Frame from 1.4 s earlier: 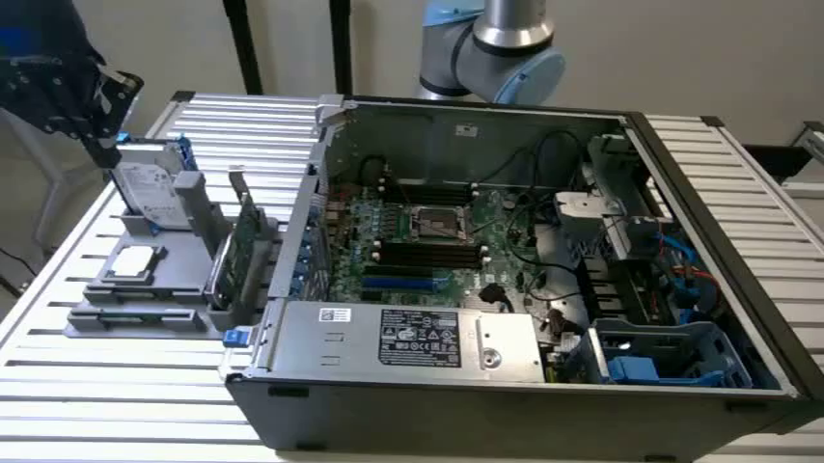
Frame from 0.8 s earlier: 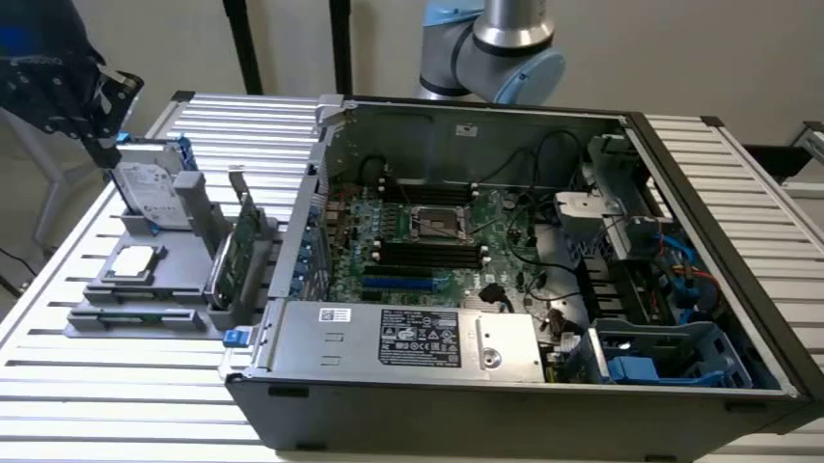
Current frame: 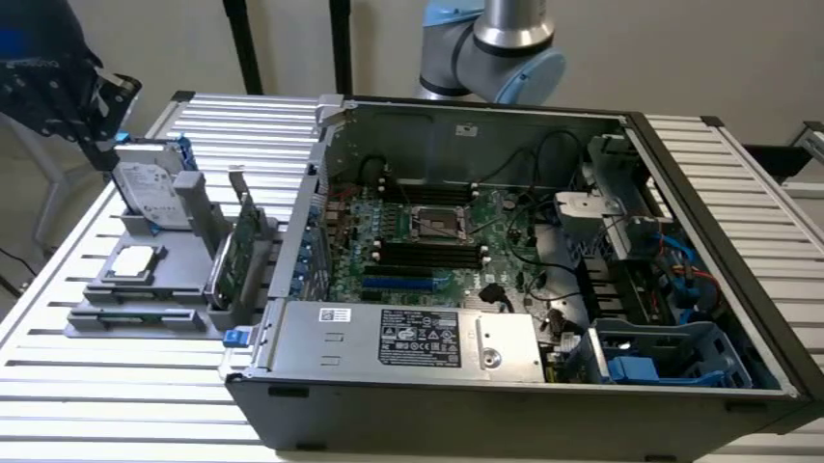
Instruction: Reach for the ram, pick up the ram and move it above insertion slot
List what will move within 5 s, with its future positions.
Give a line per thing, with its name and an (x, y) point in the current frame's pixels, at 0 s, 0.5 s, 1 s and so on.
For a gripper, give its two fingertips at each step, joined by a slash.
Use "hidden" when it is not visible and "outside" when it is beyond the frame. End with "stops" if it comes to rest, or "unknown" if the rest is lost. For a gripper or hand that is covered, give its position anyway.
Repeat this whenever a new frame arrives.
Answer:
gripper: (114, 163)/(114, 163) (106, 177)/(105, 177) (96, 195)/(95, 195) (89, 211)/(88, 211) (89, 212)/(88, 212) (89, 213)/(88, 213) stops

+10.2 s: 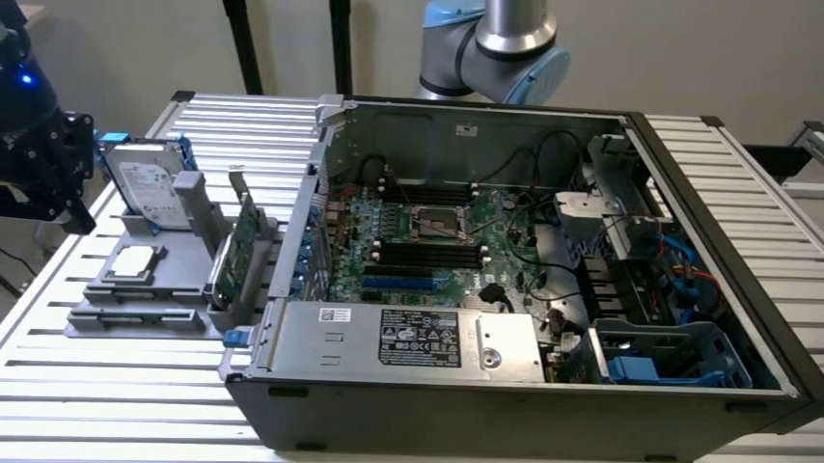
gripper: (87, 231)/(86, 232) (87, 232)/(87, 233) (87, 233)/(87, 234) (87, 233)/(87, 234) (91, 226)/(83, 242) (96, 229)/(86, 251) (100, 236)/(90, 258) (103, 243)/(94, 265) (107, 249)/(98, 271) (111, 255)/(102, 277) (114, 262)/(106, 283)

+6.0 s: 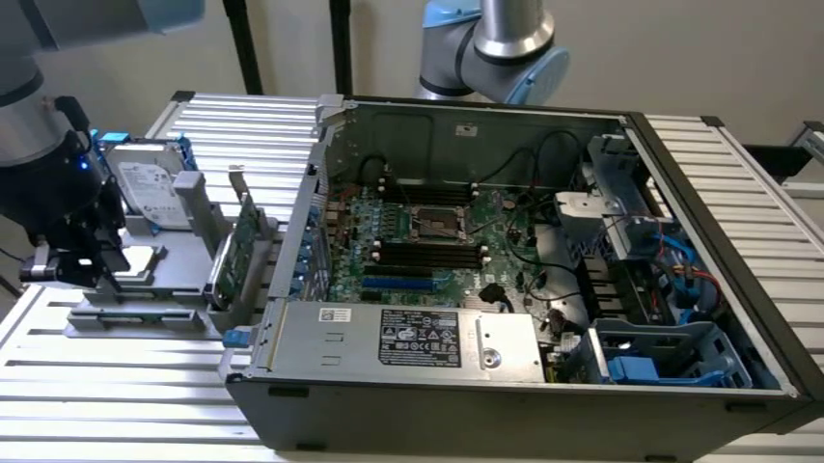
gripper: (121, 274)/(113, 295) (124, 279)/(116, 301) (127, 285)/(119, 306) (130, 291)/(122, 312) (132, 296)/(125, 318) (135, 302)/(128, 323) (138, 307)/(131, 328) stops

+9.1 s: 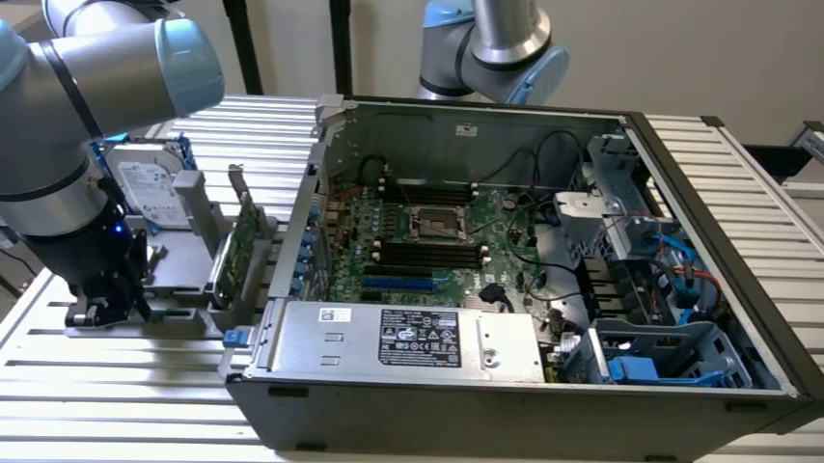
green RAM stick: (134, 318) (131, 315) (127, 311) (122, 304) (115, 294) (108, 283) (106, 271) (112, 258) (121, 242) (131, 226) (147, 215)
gripper: (140, 321)/(139, 324) (139, 320)/(138, 323) (137, 316)/(136, 319) (133, 310)/(131, 313) (125, 299)/(124, 302) (118, 288)/(116, 291) (113, 275)/(112, 278) (119, 261)/(117, 264) (133, 246)/(132, 249) (150, 230)/(149, 233) (169, 216)/(167, 219)

